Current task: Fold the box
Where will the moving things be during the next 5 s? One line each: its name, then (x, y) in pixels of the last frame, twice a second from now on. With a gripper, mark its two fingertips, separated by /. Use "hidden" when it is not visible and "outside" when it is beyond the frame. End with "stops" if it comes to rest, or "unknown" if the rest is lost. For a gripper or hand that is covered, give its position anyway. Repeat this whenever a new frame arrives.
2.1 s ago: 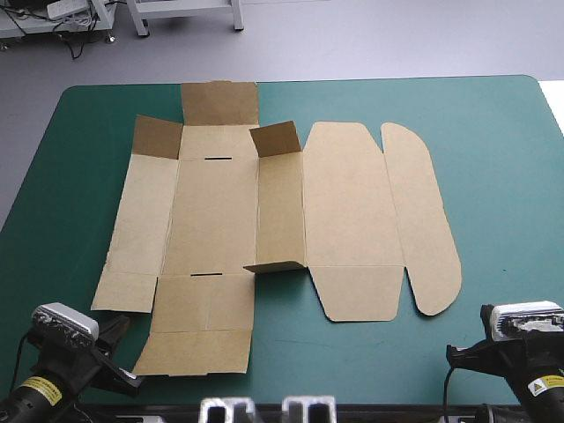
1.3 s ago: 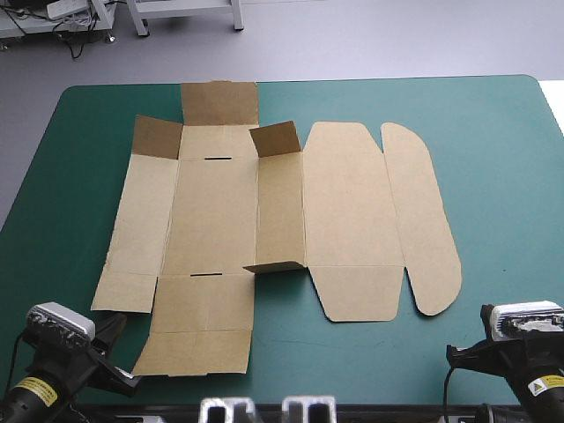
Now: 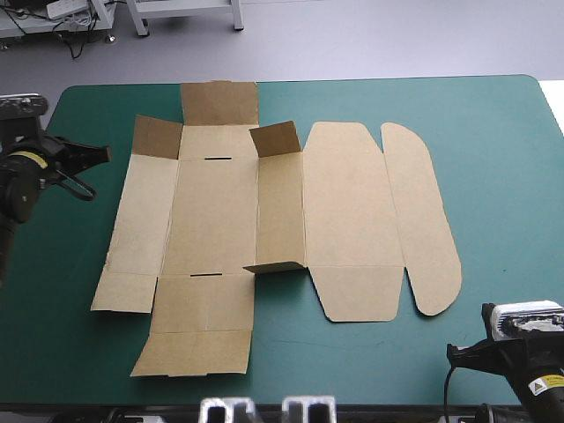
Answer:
brown cardboard box: (273, 229) (273, 229) (273, 229) (273, 229) (274, 229) (275, 229) (273, 228) (282, 229) (299, 242) (312, 265) (325, 287)
left gripper: (53, 141)/(60, 143) (55, 169)/(50, 186) (74, 191)/(76, 213) (126, 233)/(92, 249) (150, 232)/(120, 251) (157, 235)/(138, 246) (151, 228)/(142, 232) (164, 201)/(158, 205) (199, 182)/(195, 186) (240, 174)/(238, 180) (280, 167)/(280, 174)
right gripper: (486, 306)/(491, 306) (486, 306)/(491, 306) (486, 306)/(491, 306) (486, 306)/(491, 306) (486, 306)/(491, 306) (486, 306)/(491, 306) (485, 307)/(490, 307) (484, 309)/(489, 309) (487, 308)/(492, 308) (494, 304)/(500, 304) (502, 301)/(508, 301)

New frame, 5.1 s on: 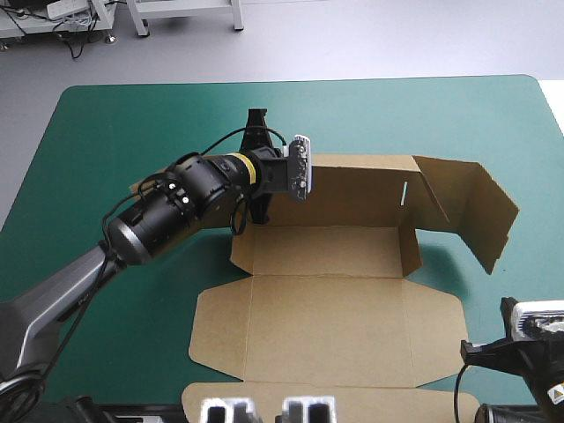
brown cardboard box: (328, 293) (327, 296) (327, 297) (324, 297) (320, 298) stops
left gripper: (291, 166)/(291, 173) (290, 177)/(290, 185) (290, 179)/(290, 187) (289, 178)/(289, 186) (288, 177)/(288, 185) (289, 178)/(289, 186) (290, 178)/(290, 186) (290, 178)/(290, 185) (291, 177)/(291, 185) (292, 177)/(292, 185) (295, 173)/(297, 198)
right gripper: (504, 300)/(510, 300) (515, 199)/(520, 202) (481, 133)/(484, 139) (455, 153)/(457, 160) (442, 195)/(445, 202) (430, 225)/(433, 230) (421, 239)/(430, 237) (413, 246)/(431, 233) (402, 241)/(425, 228) (399, 228)/(419, 223) (404, 222)/(415, 223)

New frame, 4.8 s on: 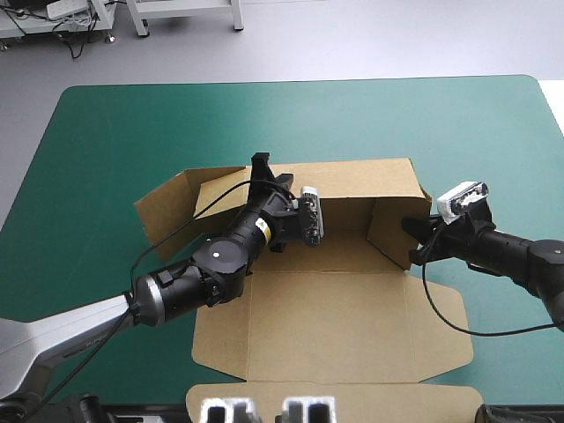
brown cardboard box: (318, 294) (318, 293) (317, 293) (317, 291) (314, 281) (317, 278) (323, 276) (323, 269) (323, 269) (324, 271) (326, 274)
left gripper: (293, 177)/(293, 186) (298, 169)/(303, 211) (332, 182)/(330, 225) (315, 138)/(337, 179) (93, 97)/(141, 108) (35, 146)/(73, 156) (75, 191)/(81, 209) (97, 207)/(90, 225) (108, 206)/(100, 224) (114, 202)/(109, 220) (117, 196)/(115, 213)
right gripper: (403, 223)/(415, 223) (404, 221)/(415, 222) (405, 220)/(416, 220) (407, 217)/(418, 218) (405, 206)/(415, 212) (401, 195)/(411, 198) (387, 186)/(399, 191) (382, 177)/(397, 184) (392, 162)/(407, 171) (391, 160)/(405, 169) (382, 167)/(394, 174)

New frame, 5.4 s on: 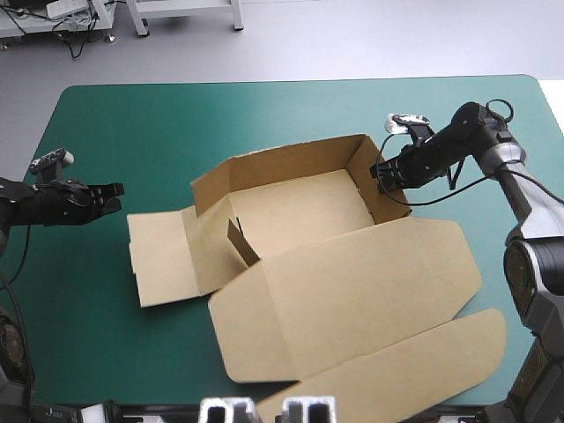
brown cardboard box: (328, 277) (311, 253) (295, 230) (284, 210) (294, 203) (298, 197) (295, 195) (296, 197) (304, 197) (316, 198) (316, 198)
left gripper: (120, 190)/(121, 207) (120, 185)/(121, 200) (119, 180)/(121, 192) (122, 171)/(124, 181) (134, 151)/(136, 159) (150, 137)/(152, 144) (159, 132)/(162, 139) (158, 129)/(161, 135) (168, 130)/(171, 137) (177, 128)/(180, 138) (180, 134)/(183, 144)
right gripper: (374, 173)/(384, 179) (389, 151)/(400, 158) (405, 129)/(415, 137) (415, 111)/(426, 119) (407, 105)/(418, 111) (399, 100)/(410, 105) (393, 98)/(405, 103) (394, 99)/(406, 104) (395, 97)/(406, 103) stops

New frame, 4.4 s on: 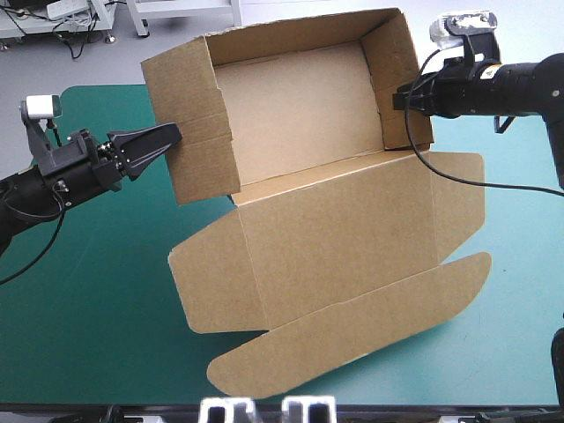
brown cardboard box: (316, 198) (316, 198) (316, 198) (318, 197) (353, 200) (388, 203) (373, 203) (326, 200) (324, 188) (322, 189) (318, 188)
left gripper: (176, 127)/(180, 137) (180, 133)/(183, 144) (180, 136)/(184, 147) (175, 133)/(190, 149) (140, 104)/(153, 117) (106, 75)/(116, 85) (110, 84)/(117, 93) (138, 117)/(142, 126) (165, 116)/(169, 125) (167, 115)/(171, 125) (169, 114)/(174, 124)
right gripper: (394, 96)/(405, 101) (392, 94)/(404, 100) (392, 94)/(404, 101) (395, 97)/(406, 103) (437, 115)/(449, 120) (479, 132)/(491, 138) (478, 129)/(490, 135) (451, 113)/(461, 119) (423, 99)/(435, 105) (416, 97)/(427, 103) (408, 93)/(419, 99)

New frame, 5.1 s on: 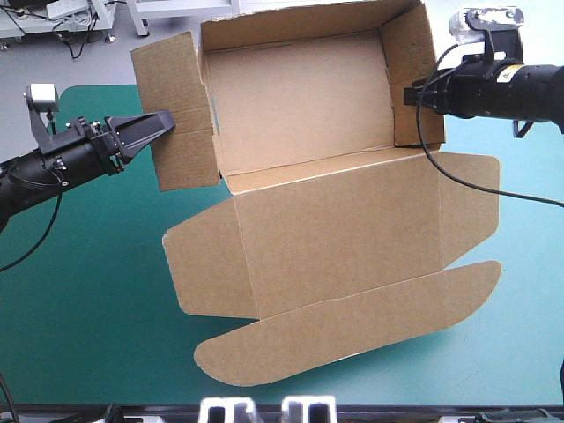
brown cardboard box: (317, 188) (321, 201) (321, 211) (313, 212) (297, 240) (272, 281) (277, 288) (282, 286) stops
left gripper: (169, 114)/(174, 124) (192, 125)/(196, 136) (212, 137)/(212, 148) (216, 145)/(207, 154) (199, 160)/(186, 171) (205, 192)/(188, 199) (219, 201)/(200, 208) (221, 211)/(194, 214) (219, 197)/(189, 197) (191, 164)/(167, 172) (130, 199)/(99, 213)
right gripper: (407, 92)/(419, 98) (397, 100)/(408, 105) (380, 108)/(391, 113) (368, 118)/(381, 122) (356, 143)/(369, 146) (333, 182)/(345, 184) (329, 189)/(344, 192) (324, 185)/(347, 187) (327, 172)/(353, 171) (336, 164)/(363, 162) (335, 175)/(360, 174)

